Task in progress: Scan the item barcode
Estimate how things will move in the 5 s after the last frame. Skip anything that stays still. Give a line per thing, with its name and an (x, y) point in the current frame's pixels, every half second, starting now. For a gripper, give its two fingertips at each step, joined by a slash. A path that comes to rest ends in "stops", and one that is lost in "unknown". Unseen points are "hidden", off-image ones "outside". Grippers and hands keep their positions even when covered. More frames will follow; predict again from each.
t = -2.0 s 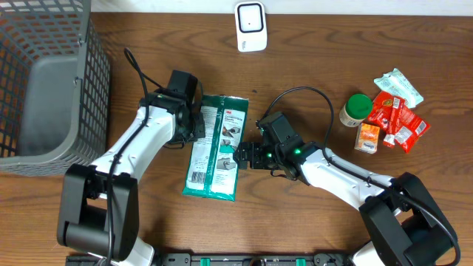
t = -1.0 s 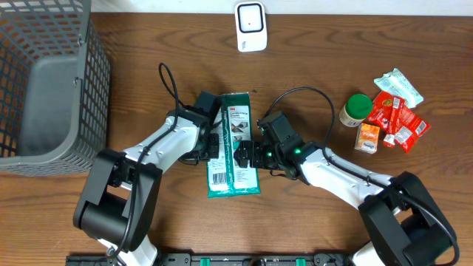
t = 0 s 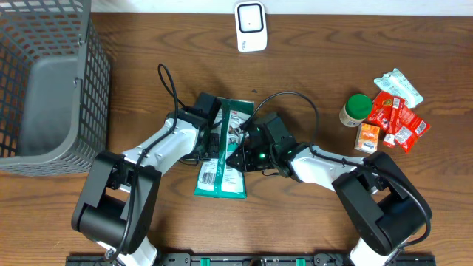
green and white 3M packet: (225, 148) (225, 149) (234, 140) (251, 141) (256, 136) (258, 134) (279, 114) (293, 51) (259, 17) (238, 5) (229, 11)
robot's left gripper: (202, 155)/(204, 156) (199, 153)/(202, 153) (174, 134)/(179, 133) (151, 138)/(160, 135) (143, 139)/(163, 133) (129, 143)/(160, 134) stops
robot's right gripper: (226, 163)/(232, 162) (225, 161)/(225, 161) (241, 151)/(241, 151) (257, 154)/(257, 154) (261, 152)/(261, 152) (262, 151)/(262, 151) (285, 130)/(285, 130) (293, 57)/(293, 57) (243, 6)/(243, 6) outside (233, 26)/(233, 26)

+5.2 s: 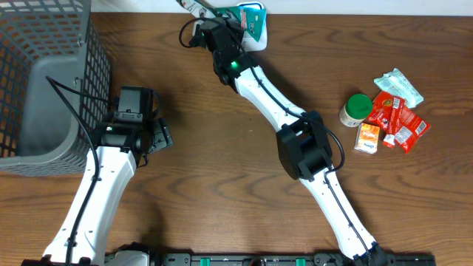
green and white 3M packet: (225, 14) (227, 15) (267, 33) (307, 51) (317, 75) (305, 96) (302, 100) stops
robot's right gripper: (232, 30)/(232, 30) (230, 29)/(230, 29) (256, 18)/(256, 18) (314, 64)/(314, 64) (314, 91)/(314, 91) (310, 100)/(340, 95) (309, 88)/(344, 82) (309, 88)/(344, 82) (341, 60)/(389, 54) (392, 109)/(455, 104) (392, 168)/(451, 167)

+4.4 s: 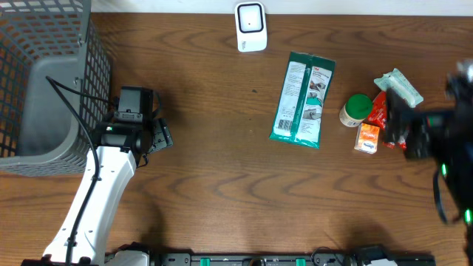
robot's left gripper: (128, 144)/(159, 135) (128, 144)/(159, 135) (128, 144)/(159, 135) (128, 144)/(159, 135) (128, 144)/(159, 135) (128, 144)/(159, 135) (128, 144)/(159, 135) (107, 137)/(142, 125) (74, 180)/(112, 168) (65, 202)/(103, 194) (81, 144)/(118, 149)
robot's right gripper: (389, 89)/(452, 83) (395, 171)/(455, 168) (388, 145)/(444, 146) (357, 141)/(397, 144) (342, 150)/(380, 151) stops

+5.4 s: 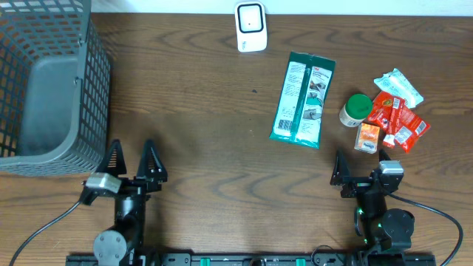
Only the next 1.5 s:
robot's left gripper: (117, 140)/(148, 139) (127, 150)/(157, 146) (128, 151)/(160, 149) (129, 151)/(161, 150)

